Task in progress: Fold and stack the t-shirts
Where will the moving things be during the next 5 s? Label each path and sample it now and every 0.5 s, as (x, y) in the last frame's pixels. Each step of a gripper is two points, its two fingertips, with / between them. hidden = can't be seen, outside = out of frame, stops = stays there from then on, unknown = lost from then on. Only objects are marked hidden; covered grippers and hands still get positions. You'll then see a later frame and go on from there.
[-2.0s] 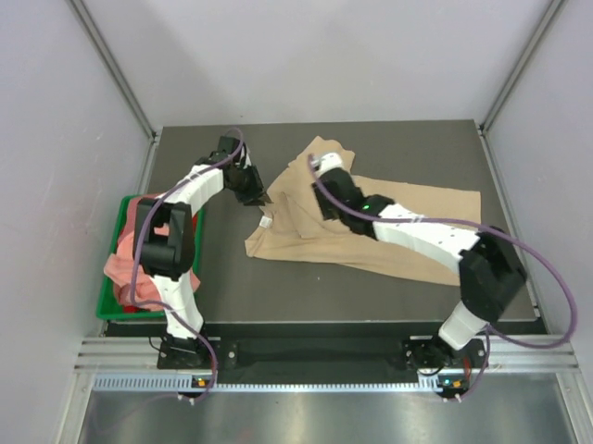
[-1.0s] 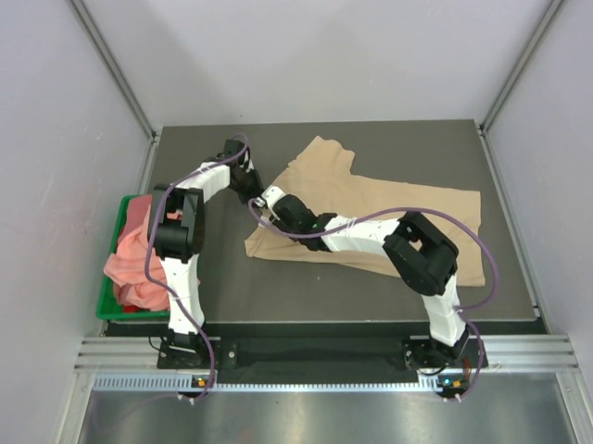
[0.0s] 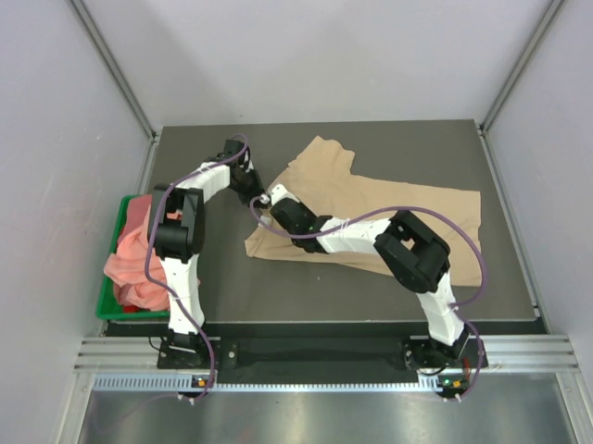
robot's left gripper: (267, 207)/(270, 205) (267, 207)/(270, 205) (267, 207)/(270, 205) (263, 198)/(268, 195) (277, 188)/(283, 185) (286, 193)/(292, 192) (291, 193)/(292, 192) (293, 189)/(293, 189) (291, 185)/(291, 185) (295, 177)/(295, 177) (297, 172)/(298, 172)
robot's right gripper: (307, 214)/(307, 214) (317, 203)/(317, 203) (321, 199)/(321, 199) (329, 196)/(335, 193) (322, 200)/(330, 196) (329, 208)/(336, 205) (327, 209)/(334, 207) (333, 207)/(333, 207) (341, 210)/(341, 210) (343, 205)/(343, 205) (347, 203)/(347, 203)

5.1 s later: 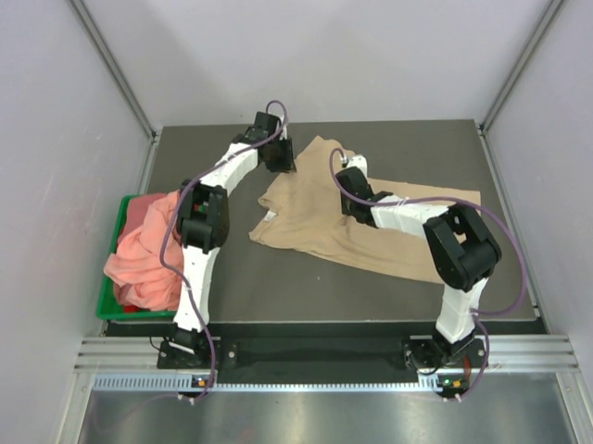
robot's left gripper: (289, 171)/(295, 170) (260, 209)/(269, 208) (255, 237)/(263, 235) (254, 237)/(254, 237) (245, 237)/(245, 237) (248, 201)/(254, 200) (279, 216)/(284, 215) (271, 230)/(276, 228) (249, 227)/(258, 225) (246, 249)/(254, 247) (250, 246)/(250, 246)
robot's right gripper: (351, 203)/(352, 203) (353, 208)/(360, 207) (381, 236)/(387, 237) (406, 257)/(411, 258) (414, 256)/(418, 257) (409, 249)/(416, 251) (358, 215)/(363, 216) (358, 217)/(364, 218) (365, 214)/(372, 216) (367, 214)/(374, 215) (368, 218)/(375, 220)

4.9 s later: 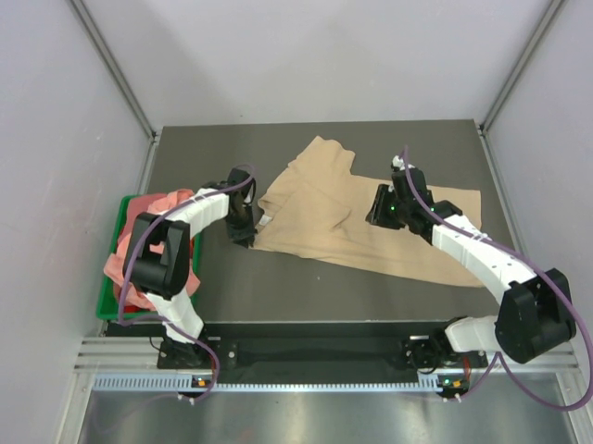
beige t-shirt: (367, 218) (360, 221) (352, 225) stops
robot's left gripper: (249, 246)/(252, 245) (240, 260)/(240, 260) (228, 263)/(240, 260) (256, 169)/(268, 167) (266, 170)/(279, 166) (277, 162)/(286, 160) (290, 162)/(290, 162) (291, 162)/(291, 162) (288, 150)/(288, 150) stops
robot's right gripper: (368, 218)/(375, 220) (380, 221)/(387, 223) (393, 220)/(401, 222) (414, 186)/(425, 190) (454, 185)/(464, 190) (461, 187)/(472, 191) (462, 187)/(470, 190) (464, 187)/(464, 187) stops

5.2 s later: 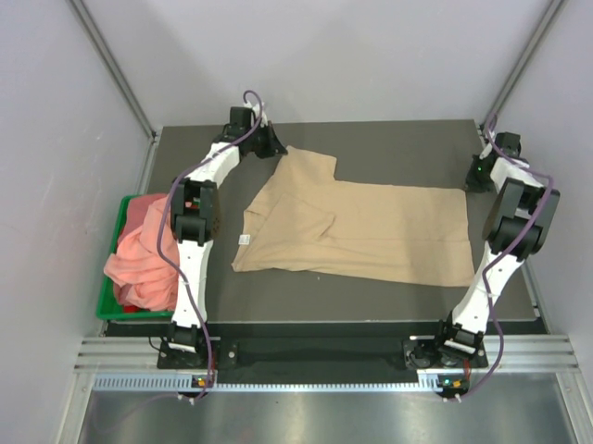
beige t-shirt: (351, 225) (351, 226) (352, 228) (352, 228) (352, 228) (352, 228) (352, 228) (353, 228) (354, 231) (354, 241) (354, 241)
robot's left gripper: (286, 152)/(286, 152) (279, 167)/(279, 167) (272, 164)/(272, 164) (276, 176)/(276, 176) (278, 166)/(278, 166) (279, 168)/(279, 168) (278, 168)/(278, 168) (275, 165)/(275, 165) (269, 173)/(269, 173) (265, 204)/(265, 204) (263, 216)/(263, 216)
robot's right gripper: (465, 190)/(465, 190) (472, 188)/(472, 188) (472, 188)/(473, 188) (460, 185)/(467, 188) (460, 188)/(466, 190) (460, 189)/(462, 190) (464, 194)/(464, 194) (474, 183)/(474, 183) (484, 195)/(484, 195) (480, 217)/(480, 217) (480, 220)/(480, 220)

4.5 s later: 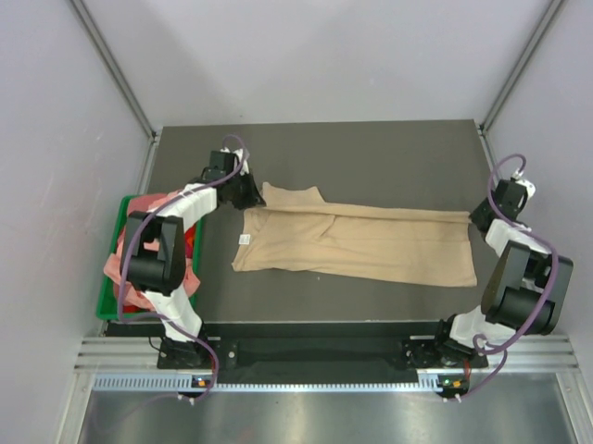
robot's left gripper: (265, 204)/(265, 204) (263, 216)/(263, 216) (266, 226)/(266, 226) (265, 234)/(265, 234) (262, 237)/(264, 237) (257, 227)/(265, 225) (261, 225)/(269, 223) (268, 224)/(268, 224) (273, 226)/(273, 226) (266, 229)/(273, 228) (263, 216)/(271, 215)
robot's right gripper: (480, 217)/(480, 217) (480, 220)/(480, 220) (479, 228)/(482, 231) (463, 225)/(469, 229) (390, 219)/(395, 220) (366, 229)/(371, 229) (330, 207)/(338, 206) (314, 215)/(322, 212) (312, 210)/(319, 207) (308, 206)/(314, 203) (309, 202)/(310, 202)

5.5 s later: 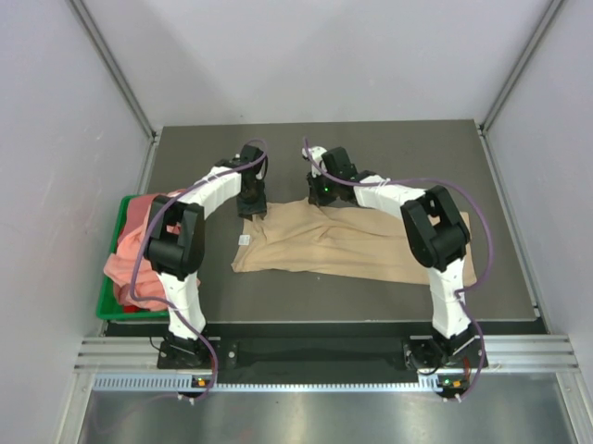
robot's left gripper: (253, 220)/(262, 218) (260, 218)/(261, 218) (265, 216)/(265, 216) (266, 224)/(266, 224) (267, 229)/(267, 229) (262, 237)/(270, 237) (249, 199)/(254, 197) (252, 201)/(253, 201) (249, 196)/(253, 194) (254, 203)/(259, 201) (255, 201)/(255, 201)
robot's right gripper: (309, 202)/(309, 202) (308, 198)/(308, 198) (312, 201)/(312, 201) (318, 215)/(318, 215) (321, 221)/(321, 221) (325, 245)/(325, 245) stops

